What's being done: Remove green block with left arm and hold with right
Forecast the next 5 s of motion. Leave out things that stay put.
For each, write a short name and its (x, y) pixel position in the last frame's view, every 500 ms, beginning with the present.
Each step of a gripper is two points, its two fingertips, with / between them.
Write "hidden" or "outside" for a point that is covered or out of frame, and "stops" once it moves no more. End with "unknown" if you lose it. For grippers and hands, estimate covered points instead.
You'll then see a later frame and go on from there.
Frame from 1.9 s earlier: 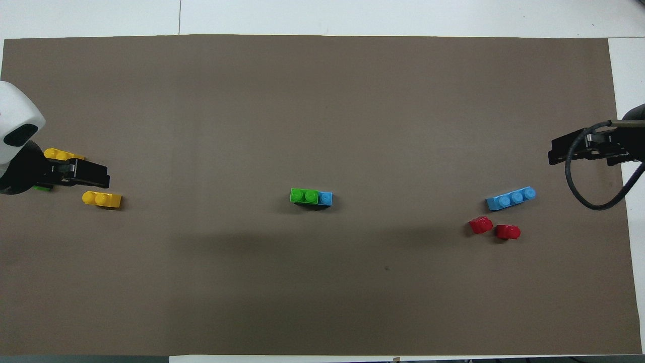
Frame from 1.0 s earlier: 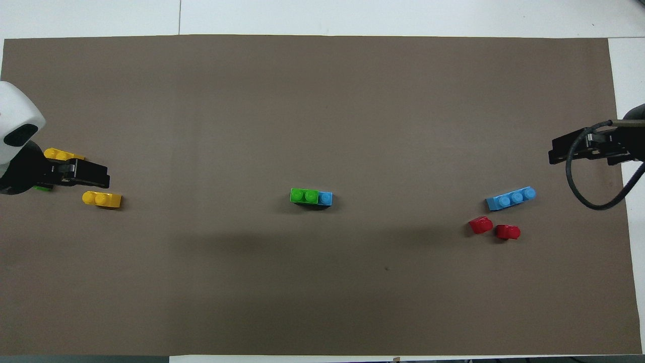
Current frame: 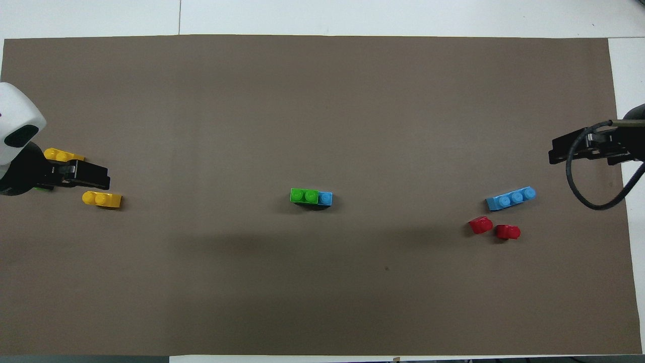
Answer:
robot's left gripper: (104, 182)/(51, 183) (108, 183)/(55, 186) (130, 186)/(78, 196) (163, 181)/(119, 207) (199, 171)/(173, 213) (230, 170)/(221, 217) (263, 172)/(259, 215) (274, 166)/(276, 206) (279, 163)/(283, 201) (288, 165)/(291, 201) (293, 169)/(296, 205)
robot's right gripper: (608, 158)/(553, 158) (608, 159)/(553, 158) (567, 166)/(517, 145) (493, 175)/(460, 140) (422, 187)/(405, 145) (390, 194)/(380, 152) (378, 203)/(371, 163) (360, 204)/(361, 165) (348, 213)/(348, 175) (340, 214)/(341, 177) (332, 219)/(331, 183)

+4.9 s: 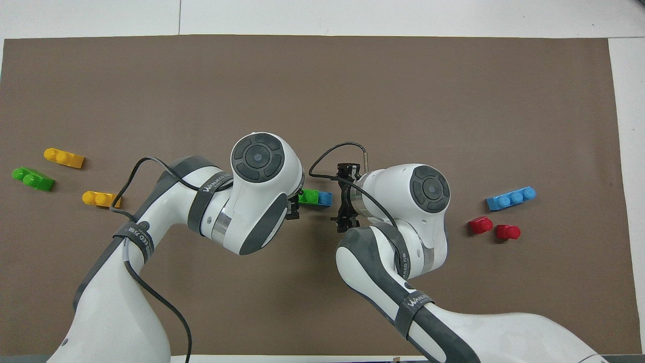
green block: (304, 196) (304, 196) (304, 196) (305, 199) (305, 202) (306, 198) (306, 194) (293, 186) (251, 168) (196, 155) (155, 156)
long blue block: (311, 199) (311, 199) (311, 199) (311, 201) (311, 203) (312, 200) (313, 198) (312, 199) (337, 186) (393, 161) (455, 159)
robot's left gripper: (291, 167)/(294, 204) (293, 171)/(297, 207) (292, 171)/(296, 207) (292, 172)/(295, 208) (291, 172)/(294, 208) (294, 186)/(294, 203) (294, 188)/(295, 201) (285, 178)/(286, 193) (246, 161)/(246, 175) (189, 146)/(187, 160) (147, 143)/(142, 157)
robot's right gripper: (333, 218)/(333, 182) (332, 219)/(332, 183) (330, 216)/(330, 184) (324, 214)/(324, 190) (323, 208)/(323, 195) (325, 205)/(325, 192) (325, 204)/(325, 191) (324, 205)/(324, 192) (328, 205)/(328, 192) (403, 167)/(400, 153) (477, 161)/(473, 148)

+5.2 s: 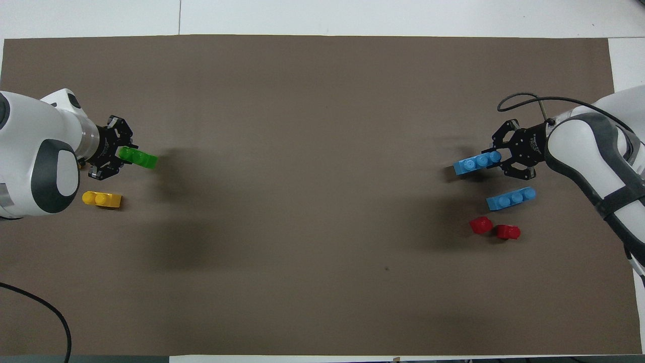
robot's left gripper: (134, 145)/(129, 159) (126, 144)/(122, 157) (124, 144)/(120, 156) (125, 144)/(120, 156) (127, 132)/(112, 164) (130, 131)/(104, 158) (125, 137)/(87, 158) (120, 150)/(74, 160) (108, 164)/(58, 166) (102, 181)/(52, 182) (100, 191)/(50, 192)
robot's right gripper: (487, 166)/(483, 153) (486, 171)/(482, 159) (491, 175)/(485, 158) (503, 178)/(491, 143) (543, 167)/(519, 132) (611, 152)/(565, 134) (610, 156)/(559, 148) (614, 153)/(563, 149) (606, 152)/(555, 149) (620, 145)/(567, 142) (629, 146)/(575, 144)

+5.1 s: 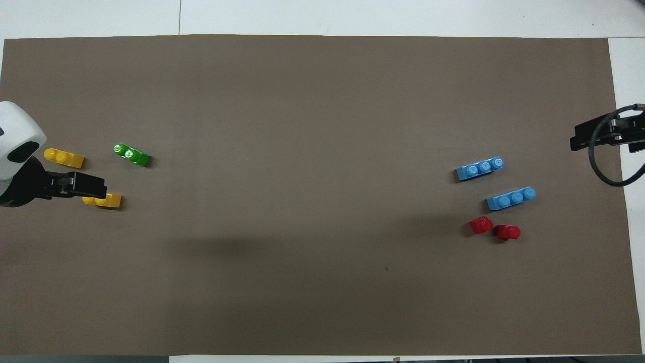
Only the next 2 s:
robot's left gripper: (99, 192)/(48, 193) (91, 189)/(38, 190) (90, 187)/(37, 188) (86, 179)/(32, 181) (77, 195)/(20, 196)

